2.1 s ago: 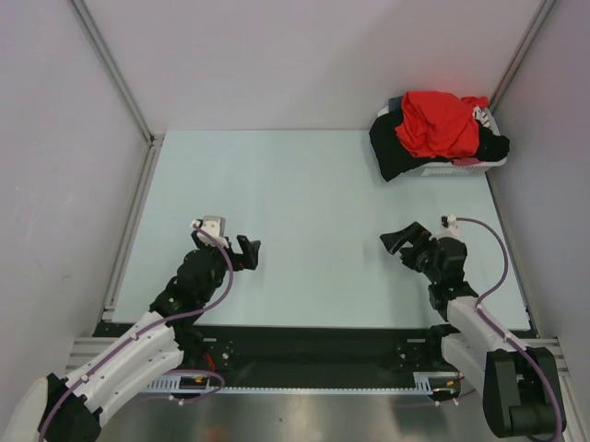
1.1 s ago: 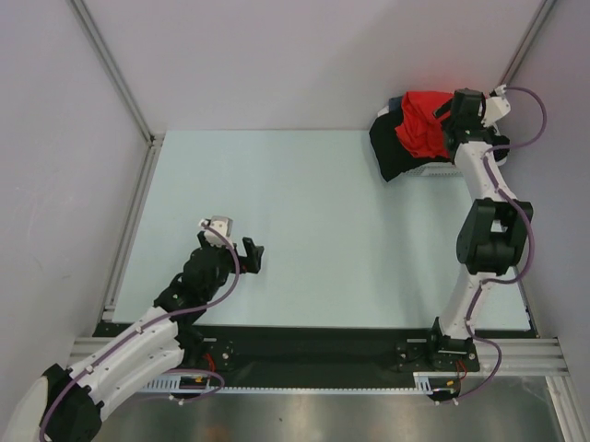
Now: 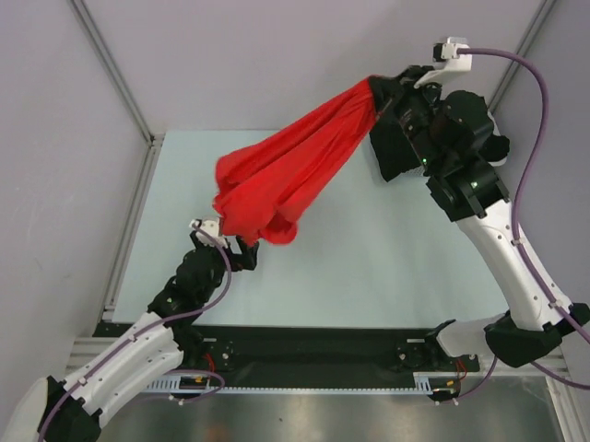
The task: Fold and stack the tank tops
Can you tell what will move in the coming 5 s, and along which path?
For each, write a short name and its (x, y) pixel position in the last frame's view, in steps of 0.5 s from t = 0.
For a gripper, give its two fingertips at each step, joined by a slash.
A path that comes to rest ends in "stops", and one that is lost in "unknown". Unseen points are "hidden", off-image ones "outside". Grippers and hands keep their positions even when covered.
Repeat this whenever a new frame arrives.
red tank top: (289, 167) (333, 251) (333, 251) (333, 251) (333, 251) (334, 247) (320, 235) (303, 230) (289, 236) (290, 255) (305, 280)
robot's left gripper: (226, 238)/(256, 241) (216, 241)/(246, 240) (252, 249)/(283, 256) (306, 284)/(333, 304) (328, 304)/(351, 328) (331, 313)/(333, 315) (258, 224)/(258, 224) (158, 173)/(158, 173) (44, 180)/(44, 180) (146, 198)/(146, 198) (208, 218)/(208, 218)
robot's right gripper: (371, 76)/(371, 76) (339, 163)/(359, 165) (373, 239)/(392, 243) (386, 255)/(403, 262) (384, 262)/(390, 265) (399, 252)/(399, 252) (432, 239)/(432, 239) (462, 172)/(462, 172) (510, 138)/(510, 138) (485, 162)/(485, 162) (416, 196)/(421, 200)

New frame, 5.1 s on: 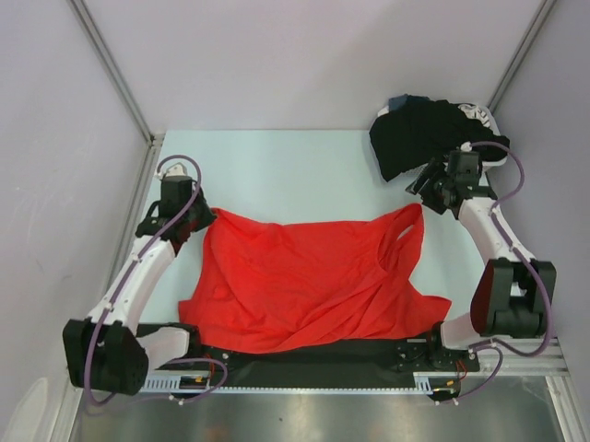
robot's left gripper: (212, 214)/(212, 214) (206, 209)/(206, 209) (208, 211)/(208, 211) (201, 213)/(210, 207) (208, 221)/(226, 211) (214, 239)/(228, 231) (223, 244)/(231, 239) (222, 234)/(222, 234) (222, 242)/(230, 237) (229, 238)/(229, 238) (227, 241)/(231, 240)
robot's right gripper: (408, 189)/(422, 201) (374, 219)/(387, 224) (371, 253)/(383, 257) (372, 258)/(373, 259) (378, 244)/(378, 244) (393, 234)/(394, 235) (391, 234)/(392, 234) (392, 235)/(392, 235) stops

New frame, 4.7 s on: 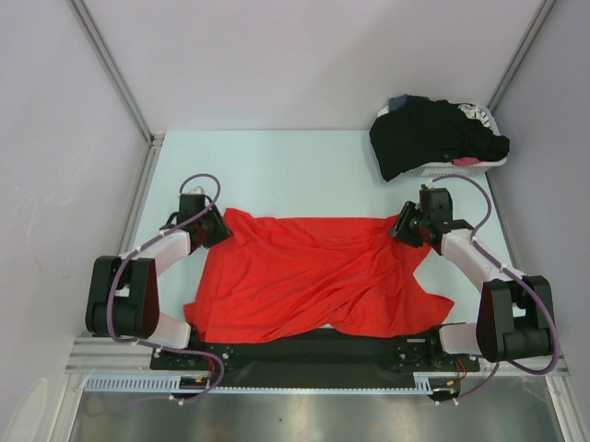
robot's left gripper: (223, 238)/(231, 234) (230, 241)/(230, 241) (223, 232)/(223, 232) (218, 243)/(232, 237) (225, 236)/(236, 232) (235, 232)/(235, 232) (218, 215)/(218, 215) (217, 219)/(217, 219) stops
robot's right gripper: (388, 233)/(396, 237) (388, 233)/(396, 237) (385, 236)/(393, 240) (382, 237)/(393, 242) (382, 238)/(393, 242) (383, 238)/(392, 242) (382, 238)/(391, 242) (382, 235)/(389, 238) (378, 240)/(385, 243) (376, 244)/(381, 245) (377, 241)/(377, 241)

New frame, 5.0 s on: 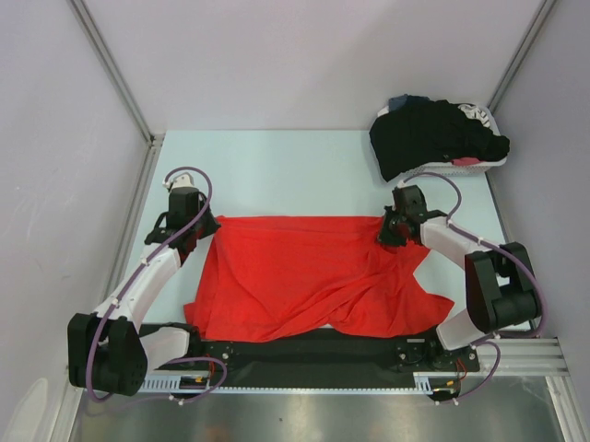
red tank top: (312, 276) (310, 269) (303, 247) (300, 250) (303, 231) (303, 207) (295, 231) (277, 259) (273, 210) (275, 206) (281, 216)
robot's left gripper: (214, 221)/(214, 221) (208, 215)/(208, 215) (130, 171)/(130, 171) (63, 195)/(63, 195) (149, 82)/(149, 82) (83, 87)/(83, 87) (31, 141)/(31, 141) (161, 156)/(161, 156) (168, 125)/(168, 125) (179, 121)/(179, 121) (169, 146)/(185, 124)
robot's right gripper: (377, 241)/(377, 241) (379, 200)/(379, 200) (415, 158)/(415, 158) (480, 177)/(480, 177) (406, 56)/(406, 56) (462, 88)/(462, 88) (534, 153)/(534, 153) (380, 126)/(380, 126) (343, 104)/(343, 104) (344, 107)/(344, 107) (337, 120)/(349, 126)

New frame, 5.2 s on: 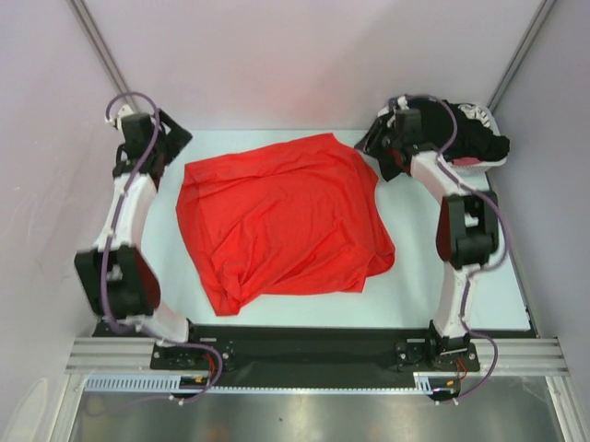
white laundry basket with clothes: (443, 141) (443, 141) (443, 141) (446, 140) (452, 144) (452, 145) (452, 145) (431, 157) (440, 162) (456, 158) (463, 157)
black garment: (431, 135) (431, 135) (431, 135) (437, 135) (443, 143) (443, 143) (443, 143) (421, 154) (429, 154) (447, 146) (455, 139)
robot's left gripper: (168, 157)/(188, 134) (196, 233)/(220, 215) (183, 244)/(205, 222) (181, 238)/(203, 216) (190, 234)/(213, 214) (190, 231)/(213, 212) (193, 231)/(217, 212) (194, 233)/(218, 214) (195, 232)/(219, 214) stops
robot's right gripper: (355, 148)/(365, 153) (377, 205)/(395, 213) (368, 169)/(384, 175) (370, 136)/(383, 144) (372, 153)/(391, 159) (369, 143)/(390, 142) (390, 156)/(407, 155) (369, 166)/(377, 167) (402, 149)/(402, 149) (442, 102)/(444, 129) (408, 101)/(427, 115)

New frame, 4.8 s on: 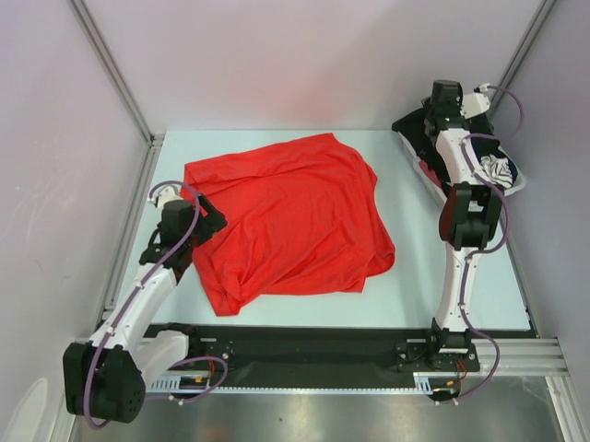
red tank top: (284, 221) (284, 221) (284, 221) (284, 221) (284, 221) (284, 221) (284, 221) (285, 224) (287, 230) (288, 238) (290, 238)
white laundry basket with clothes: (463, 157) (463, 157) (463, 157) (465, 158) (475, 161) stops
black garment: (454, 143) (458, 136) (463, 135) (465, 139) (469, 141) stops
robot's left gripper: (197, 233)/(221, 215) (203, 231)/(228, 215) (207, 235)/(233, 221) (208, 236)/(233, 222) (208, 237)/(235, 222) (192, 219)/(216, 200) (184, 191)/(204, 172) (183, 190)/(203, 172) (198, 195)/(218, 180) (213, 224)/(234, 212) (227, 227)/(227, 227)
robot's right gripper: (432, 103)/(440, 121) (395, 125)/(422, 125) (408, 164)/(421, 160) (417, 158)/(420, 157) (424, 153)/(441, 153) (356, 125)/(372, 125) (336, 148)/(352, 153) (335, 147)/(349, 150) (371, 203)/(371, 203) (380, 230)/(380, 230) (383, 231)/(383, 231)

